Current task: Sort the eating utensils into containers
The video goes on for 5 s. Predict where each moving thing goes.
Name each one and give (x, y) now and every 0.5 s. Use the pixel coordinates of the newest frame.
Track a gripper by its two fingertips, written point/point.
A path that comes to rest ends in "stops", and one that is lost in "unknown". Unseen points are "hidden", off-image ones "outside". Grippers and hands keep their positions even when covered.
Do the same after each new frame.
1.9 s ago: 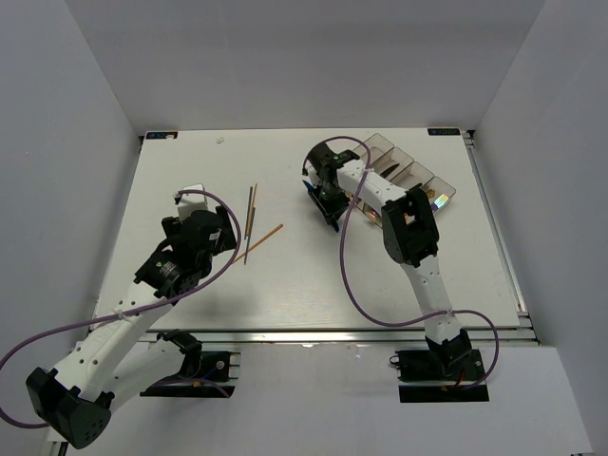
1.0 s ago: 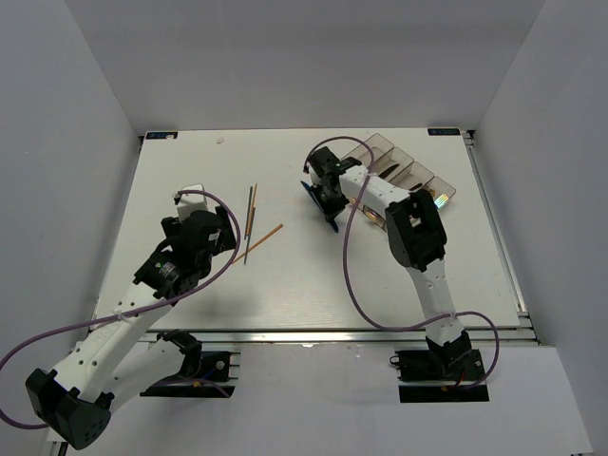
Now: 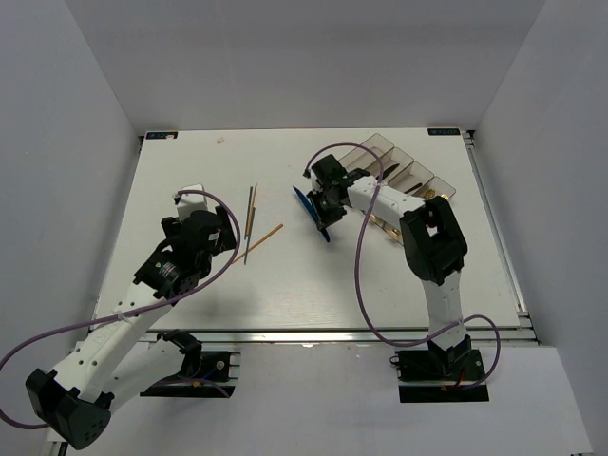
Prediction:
blue knife: (312, 214) (326, 186) (358, 183) (378, 177) (377, 175) (376, 178) (375, 179) (374, 179) hidden (374, 179) (374, 179)
robot's left gripper: (190, 236)/(225, 229) (190, 236)/(225, 228) (189, 236)/(225, 228) (189, 236)/(225, 228) (189, 237)/(224, 229) (189, 237)/(224, 229) (189, 237)/(224, 229) (189, 238)/(225, 230) (222, 218)/(255, 211) (234, 236)/(252, 233) (240, 240)/(251, 238)
robot's right gripper: (320, 227)/(323, 226) (332, 202)/(335, 201) (376, 174)/(379, 175) (378, 174)/(380, 176) (373, 174)/(375, 176) (370, 173)/(376, 180) (360, 158)/(378, 175) (305, 168)/(334, 170) (341, 207)/(366, 207) (341, 241)/(363, 239) (337, 242)/(356, 239)

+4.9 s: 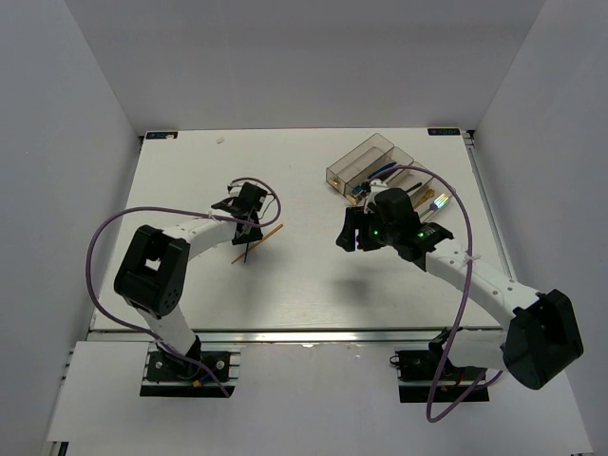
dark chopstick: (250, 236) (250, 236) (251, 233) (257, 231) (278, 212) (300, 218) (307, 219) (343, 186) (362, 159) (359, 157) (354, 162)
robot's left gripper: (240, 239)/(252, 237) (245, 241)/(252, 239) (249, 239)/(251, 239) (256, 237)/(258, 237) (279, 218)/(281, 218) (304, 227)/(306, 227) (307, 229)/(309, 229) (250, 211)/(282, 204) (204, 230)/(239, 223) (202, 233)/(237, 227) (207, 230)/(241, 224)
robot's right gripper: (337, 241)/(356, 238) (337, 242)/(355, 239) (337, 242)/(355, 239) (333, 242)/(357, 239) (325, 225)/(348, 227) (311, 203)/(327, 208) (307, 203)/(310, 204) (344, 169)/(345, 169) (378, 134)/(379, 135) (369, 135)/(375, 142) (364, 132)/(380, 149)

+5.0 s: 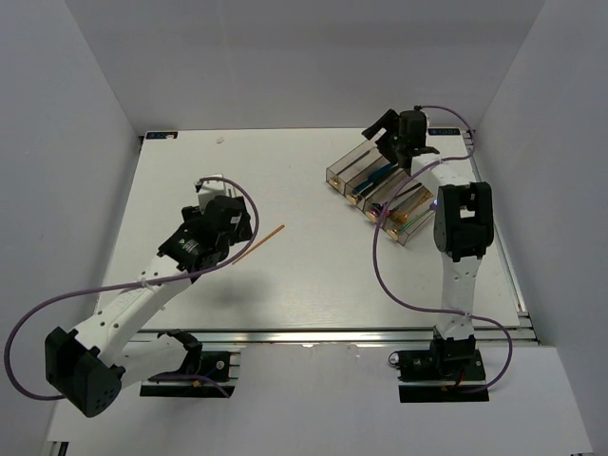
orange chopstick: (258, 244) (258, 244) (260, 245) (275, 255) (279, 259) (283, 259) (297, 249) (303, 240) (323, 189) (347, 163) (355, 159)
robot's left gripper: (207, 230)/(241, 224) (252, 210)/(283, 213) (271, 227)/(285, 233) (283, 232)/(286, 233) (284, 234)/(284, 234) (283, 229)/(283, 229) (295, 216)/(295, 216) (291, 215)/(303, 211) (220, 191)/(256, 183) (198, 227)/(233, 224) (201, 228)/(236, 226)
robot's right gripper: (364, 132)/(380, 149) (365, 154)/(389, 162) (360, 194)/(381, 198) (360, 194)/(381, 197) (354, 208)/(373, 212) (327, 236)/(345, 239) (301, 243)/(315, 244) (292, 231)/(292, 231) (324, 173)/(325, 173) (365, 137)/(365, 138) (358, 137)/(373, 154)

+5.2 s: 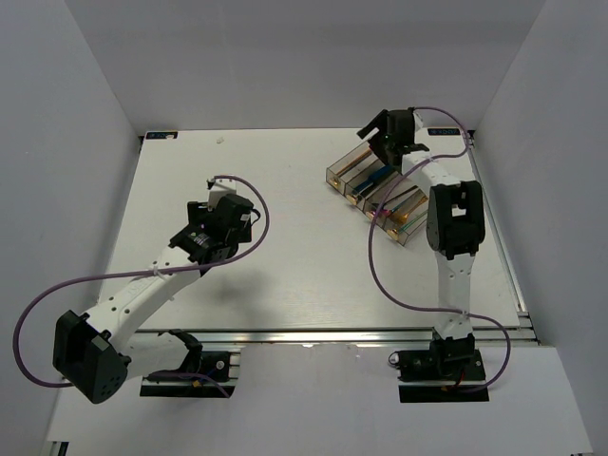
dark chopstick: hidden hidden (234, 215) (234, 215) (234, 215) (233, 217) (235, 232) (263, 234) (285, 236) (289, 234) (311, 210)
robot's left gripper: (201, 228)/(236, 226) (211, 208)/(240, 199) (216, 188)/(227, 185) (222, 193)/(233, 190) (224, 197)/(233, 194) (227, 197)/(229, 196) (220, 220)/(221, 220) (261, 208)/(263, 207) (283, 209)/(285, 209) (286, 206)/(287, 205) (256, 204)/(284, 193)
robot's right gripper: (360, 133)/(376, 151) (359, 126)/(383, 138) (358, 203)/(380, 210) (357, 205)/(378, 211) (357, 205)/(378, 211) (357, 206)/(377, 211) (347, 210)/(366, 213) (290, 240)/(305, 237) (279, 226)/(294, 226) (276, 222)/(283, 223) (290, 212)/(291, 213)

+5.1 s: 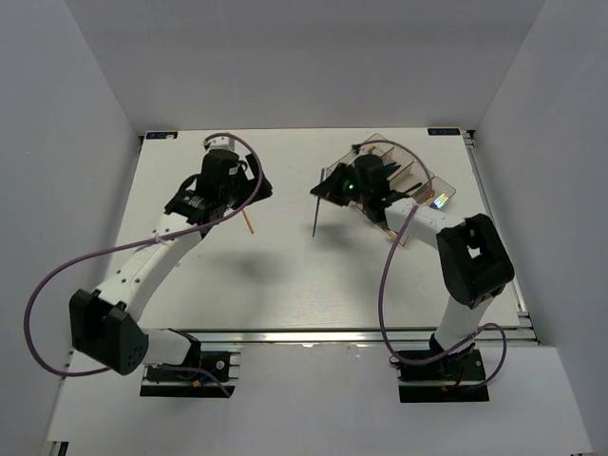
dark chopstick: (318, 202) (358, 160) (360, 165) (364, 169) stops
orange chopstick: (242, 209) (242, 209) (242, 209) (242, 209) (242, 209) (242, 209) (243, 210) (244, 212) (261, 218) (290, 216) (311, 212)
robot's left gripper: (238, 196)/(269, 186) (197, 229)/(231, 222) (199, 230)/(233, 223) (200, 230)/(234, 223) (220, 219)/(250, 206) (236, 215)/(253, 207) (243, 227)/(251, 223) (247, 225)/(249, 225) (263, 234)/(265, 233) (291, 238)/(293, 237) (298, 239)/(305, 238)
robot's right gripper: (313, 192)/(313, 192) (364, 141)/(365, 142) (364, 144)/(367, 148) (361, 140)/(372, 152) (357, 130)/(383, 140) (363, 194)/(385, 200) (360, 198)/(380, 203) (357, 200)/(376, 205) (337, 209)/(352, 215) (297, 218)/(313, 224) (298, 220)/(298, 220)

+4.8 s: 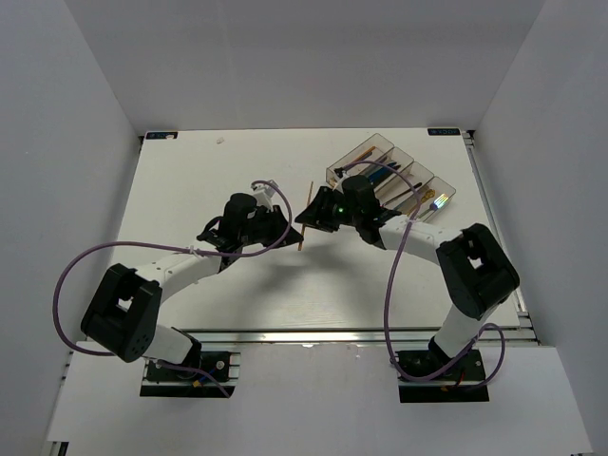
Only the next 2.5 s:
orange chopstick: (306, 216) (321, 202) (355, 158) stops
robot's left gripper: (301, 238)/(302, 238) (261, 226)/(290, 221) (199, 236)/(234, 230) (202, 240)/(236, 235) (183, 239)/(218, 230) (151, 241)/(185, 222)
robot's right gripper: (296, 220)/(303, 222) (315, 204)/(316, 204) (355, 148)/(355, 149) (352, 149)/(362, 158) (359, 130)/(379, 144) (394, 180)/(425, 183)

